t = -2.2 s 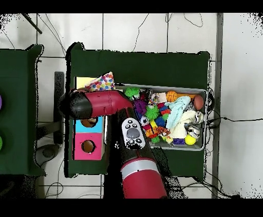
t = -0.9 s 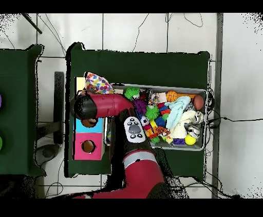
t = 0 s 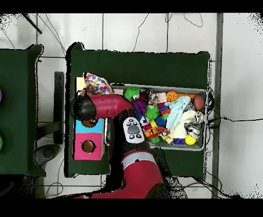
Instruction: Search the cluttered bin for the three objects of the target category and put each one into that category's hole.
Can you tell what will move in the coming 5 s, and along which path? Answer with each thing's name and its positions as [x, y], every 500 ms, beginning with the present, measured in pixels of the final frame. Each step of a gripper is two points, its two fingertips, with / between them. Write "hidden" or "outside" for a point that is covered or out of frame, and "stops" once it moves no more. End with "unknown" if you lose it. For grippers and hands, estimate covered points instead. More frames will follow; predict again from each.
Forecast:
purple bowl: [0, 97] [0, 97] [0, 97] [0, 97] [1, 97] [1, 97] [1, 97] [2, 96] [4, 93] [4, 95] [3, 99]
gripper: [89, 92]/[89, 92] [87, 95]/[87, 95] [85, 96]/[85, 96] [87, 93]/[87, 93] [99, 89]/[99, 89] [104, 82]/[104, 82] [102, 79]/[102, 79] [102, 80]/[102, 80] [103, 79]/[103, 79] [103, 79]/[103, 79] [108, 79]/[108, 79]

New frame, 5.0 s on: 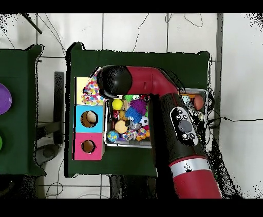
purple bowl: [3, 99] [0, 108] hidden hidden hidden hidden hidden hidden hidden hidden hidden
gripper: [108, 79]/[108, 79] [110, 82]/[110, 82] [110, 82]/[110, 82] [105, 82]/[105, 82] [103, 83]/[103, 83] [103, 84]/[103, 84] [103, 85]/[103, 85] [102, 84]/[102, 84] [100, 85]/[100, 85] [94, 88]/[94, 88] [92, 90]/[92, 90]

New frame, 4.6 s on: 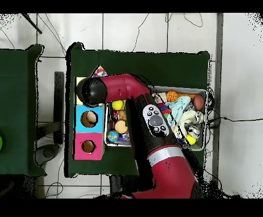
gripper: [93, 88]/[93, 88] [92, 90]/[92, 90] [92, 91]/[92, 91] [92, 91]/[92, 91] [101, 87]/[101, 87] [120, 88]/[120, 88] [135, 94]/[144, 96] [135, 97]/[145, 99] [132, 104]/[141, 105] [132, 110]/[141, 110] [136, 111]/[145, 112]

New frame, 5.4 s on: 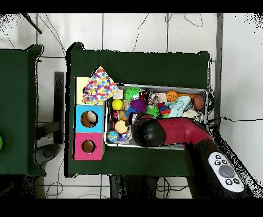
gripper: [135, 113]/[143, 114] [133, 117]/[141, 117] [133, 121]/[141, 121] [139, 122]/[147, 123] [138, 124]/[146, 124] [133, 132]/[141, 132] [133, 139]/[141, 139] [135, 140]/[143, 140] [133, 142]/[141, 142] stops

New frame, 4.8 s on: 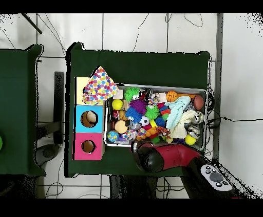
orange toy block: [148, 134] [148, 134] [148, 134] [148, 134] [149, 133] [150, 132] [150, 131] [150, 130] [150, 129] [148, 129] [147, 128]
gripper: [135, 142]/[142, 142] [133, 143]/[141, 143] [132, 142]/[139, 142] [132, 141]/[139, 141] [133, 140]/[141, 140] [136, 137]/[143, 137] [135, 135]/[143, 135] [135, 135]/[143, 135] [135, 134]/[143, 134] [133, 131]/[141, 131] [133, 125]/[141, 125]

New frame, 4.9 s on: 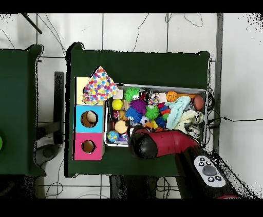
crumpled polka-dot cloth: [134, 133] [133, 133] [133, 133] [134, 134] [134, 134] [134, 134] [134, 134] [133, 133] [133, 134] [131, 135] [126, 134]
orange toy block: [148, 128] [147, 128] [148, 129] [150, 134] [148, 138] [147, 139] stops
plush tiger toy: [159, 132] [159, 132] [159, 133] [161, 136] [163, 139] stops
gripper: [133, 126]/[141, 126] [131, 124]/[139, 124] [133, 123]/[140, 123] [143, 125]/[150, 125] [146, 134]/[154, 134] [142, 139]/[150, 139] [133, 138]/[140, 138] [136, 133]/[141, 133] [135, 134]/[135, 134] [134, 137]/[134, 137] [131, 137]/[131, 137]

